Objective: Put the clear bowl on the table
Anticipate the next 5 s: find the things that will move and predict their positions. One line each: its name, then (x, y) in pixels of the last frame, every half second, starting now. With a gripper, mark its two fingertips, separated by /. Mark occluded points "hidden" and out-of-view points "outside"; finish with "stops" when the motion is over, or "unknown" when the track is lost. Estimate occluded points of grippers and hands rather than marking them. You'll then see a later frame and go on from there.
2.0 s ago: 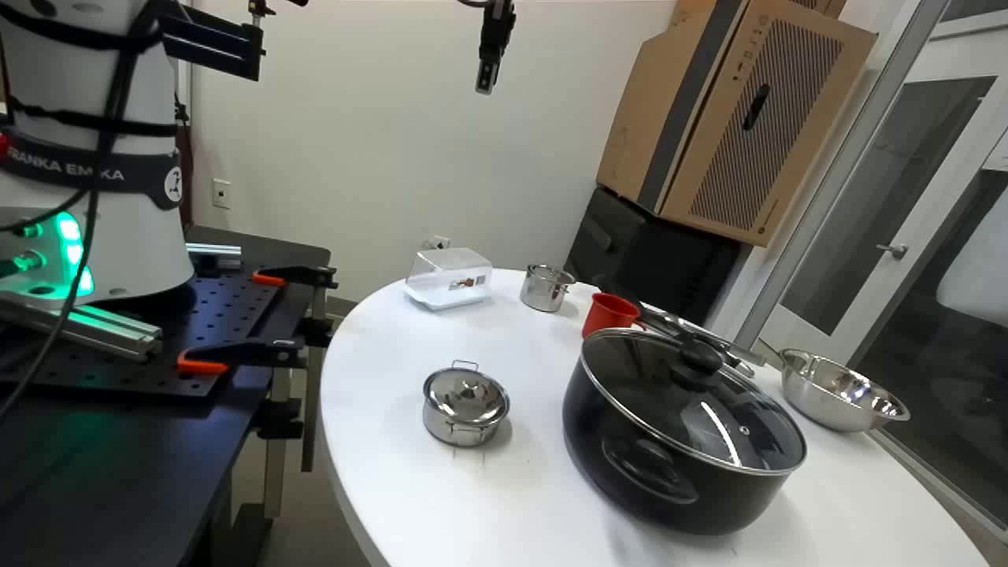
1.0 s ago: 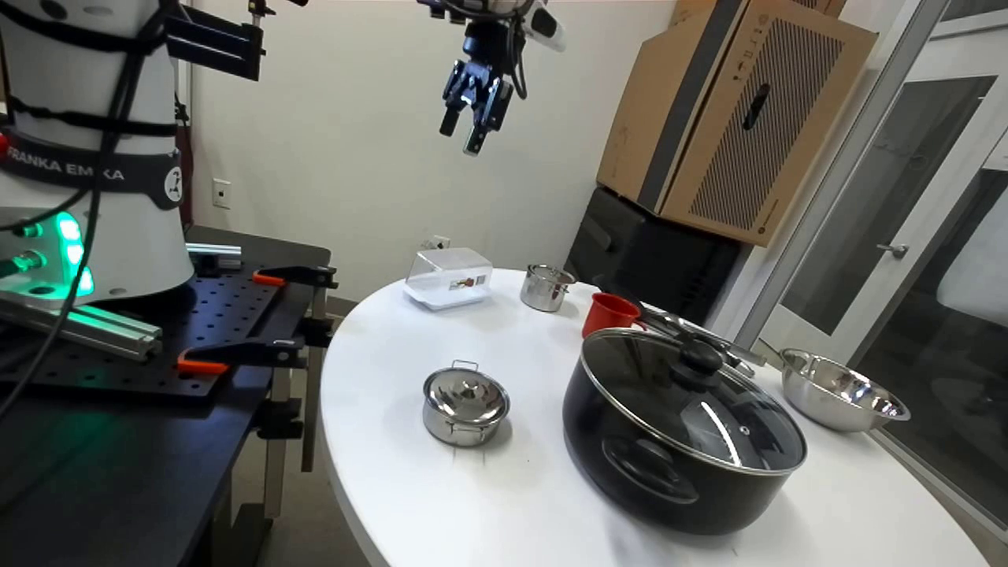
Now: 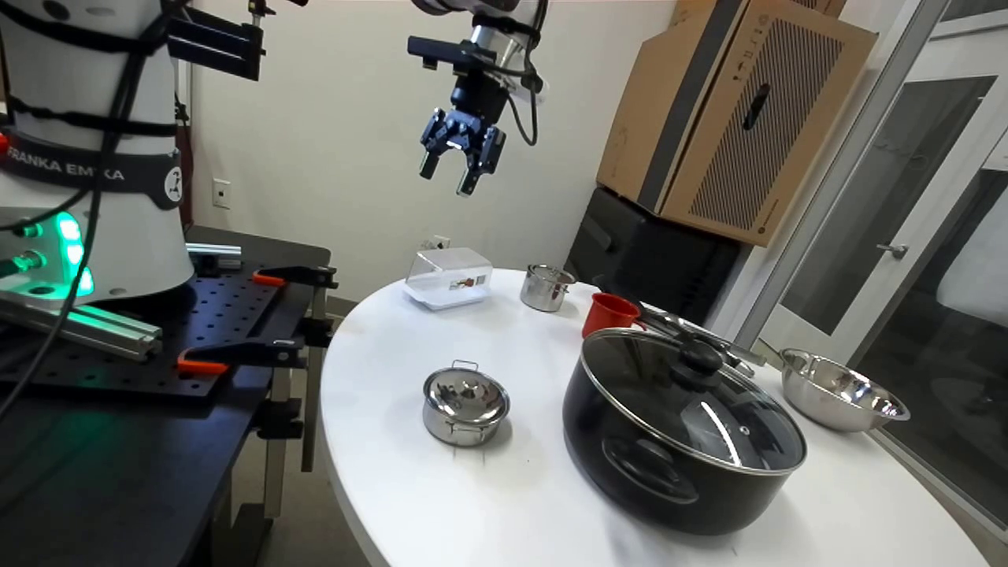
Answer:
gripper: (463, 197)/(428, 180) (470, 232)/(431, 221) (469, 253)/(430, 238) (467, 257)/(427, 241) (468, 259)/(429, 242) (467, 262)/(430, 244) (470, 265)/(435, 246) stops

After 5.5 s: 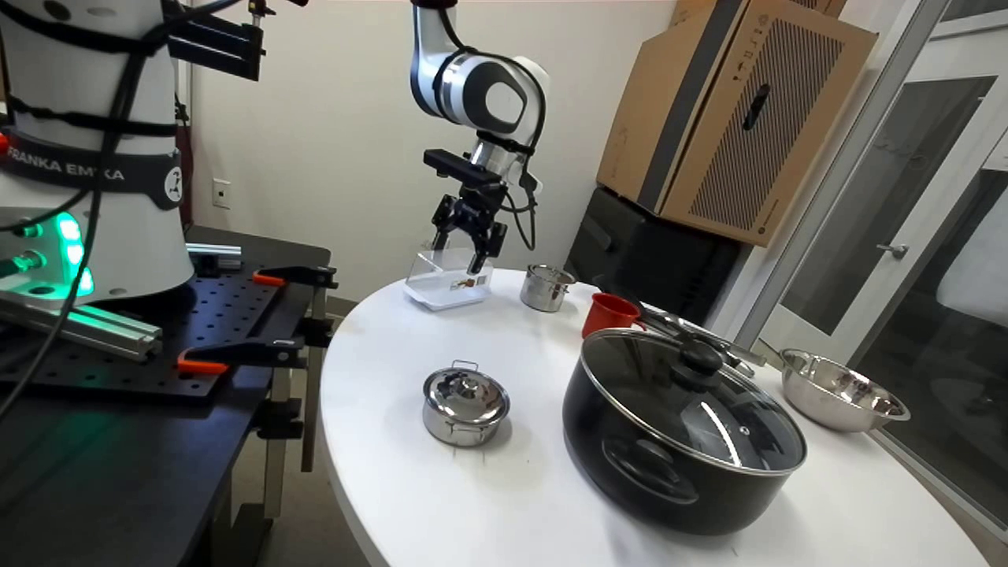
clear plastic bowl with label: (449, 276) (449, 276) (452, 274) (462, 274) (474, 274) (483, 281) (488, 296) (493, 311) (501, 319) stops
gripper: (471, 274)/(439, 254) (470, 279)/(438, 258) (470, 279)/(441, 260) (477, 267)/(449, 248) (509, 263)/(481, 244) (501, 300)/(472, 275) (517, 313)/(483, 290) (506, 316)/(481, 297) (511, 323)/(492, 306) (509, 324)/(490, 306) (518, 307)/(499, 290)

